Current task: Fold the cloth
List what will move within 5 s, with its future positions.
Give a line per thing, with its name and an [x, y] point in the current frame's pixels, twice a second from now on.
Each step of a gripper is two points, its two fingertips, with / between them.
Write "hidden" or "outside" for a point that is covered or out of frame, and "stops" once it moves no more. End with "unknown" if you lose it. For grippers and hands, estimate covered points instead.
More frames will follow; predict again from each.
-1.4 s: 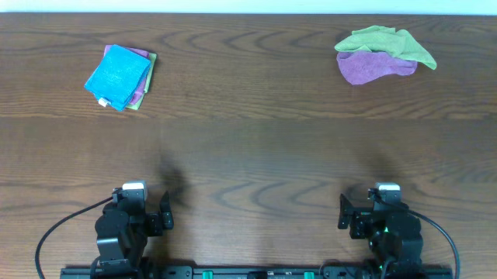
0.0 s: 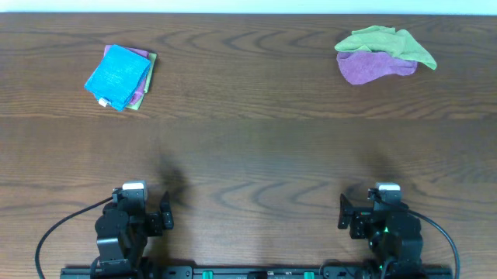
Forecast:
purple cloth: [373, 66] [373, 66] [373, 66] [373, 66] [373, 66] [373, 66] [373, 66] [373, 68] [373, 71] [368, 74] [373, 46]
robot's right gripper: [342, 196]/[382, 196] [342, 196]/[382, 196] [336, 187]/[372, 189] [341, 166]/[371, 168] [329, 141]/[359, 148] [338, 82]/[372, 91] [343, 61]/[374, 70] [355, 54]/[386, 63] [370, 74]/[371, 74] [359, 84]/[359, 84] [381, 43]/[381, 43]

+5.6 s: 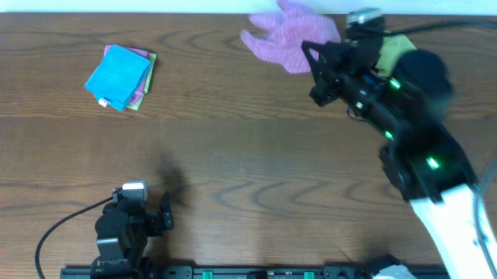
purple cloth: [292, 36] [293, 132] [279, 162] [276, 168] [276, 168] [275, 168] [259, 163] [212, 147] [239, 155] [250, 158] [250, 158]
robot's right gripper: [305, 40]/[305, 40] [287, 99]/[329, 78] [273, 119]/[306, 107] [234, 164]/[252, 151] [226, 181]/[239, 167] [229, 172]/[233, 168] [222, 163]/[222, 163] [181, 115]/[181, 115] [245, 130]/[282, 105] [219, 115]/[251, 94] [219, 132]/[237, 119]

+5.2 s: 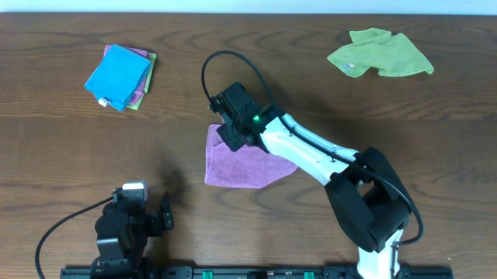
purple cloth: [250, 158] [251, 157] [255, 153] [257, 150] [257, 150] [257, 150] [258, 151] stops
robot's right gripper: [226, 136]/[240, 125] [237, 136]/[237, 136] [262, 117]/[262, 117] [274, 92]/[296, 86] [241, 114]/[256, 107] [251, 121]/[264, 114] [261, 120]/[270, 115] [267, 124]/[277, 119] [269, 121]/[276, 117] [270, 125]/[280, 120] [274, 114]/[284, 109]

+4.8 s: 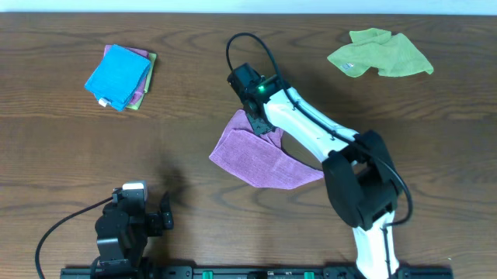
purple cloth: [260, 154] [260, 154] [260, 154] [260, 149] [258, 120] [255, 42] [257, 54] [257, 54] [257, 54] [256, 57] [253, 74]
robot's right gripper: [270, 121]/[280, 116] [264, 107]/[274, 104] [263, 107]/[274, 104] [271, 111]/[271, 111] [271, 102]/[271, 102] [284, 13]/[310, 8] [276, 43]/[322, 31] [256, 77]/[271, 73] [253, 83]/[269, 79] [259, 85]/[259, 85] [246, 40]/[246, 40]

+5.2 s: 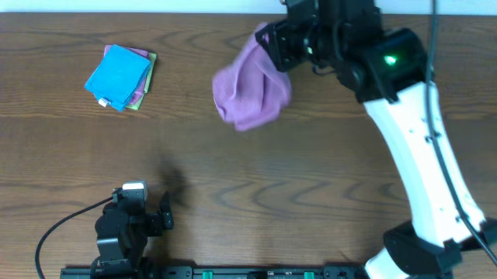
purple cloth: [252, 85] [264, 156] [264, 156] [264, 156] [264, 156] [264, 156] [264, 156] [264, 156] [262, 157] [262, 151] [267, 141]
robot's right gripper: [255, 42]/[275, 33] [254, 95]/[290, 74] [229, 134]/[255, 112] [212, 153]/[233, 134] [226, 139]/[226, 139] [216, 121]/[225, 115] [221, 151]/[233, 142] [214, 150]/[225, 143] [222, 148]/[222, 148] [211, 109]/[211, 109] [308, 74]/[347, 74]

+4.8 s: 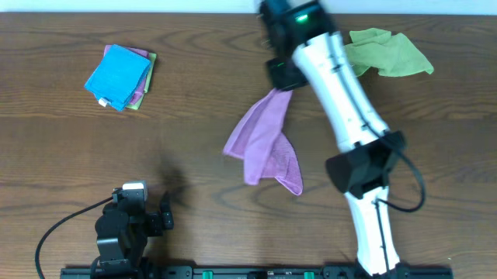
robot's right gripper: [292, 86]/[299, 84] [301, 74]/[311, 74] [258, 101]/[258, 101] [265, 104]/[265, 104] [306, 111]/[306, 111] [280, 164]/[280, 164] [256, 181]/[260, 180] [252, 183]/[267, 178] [253, 178]/[266, 175] [259, 177]/[259, 177] [291, 152]/[291, 152]

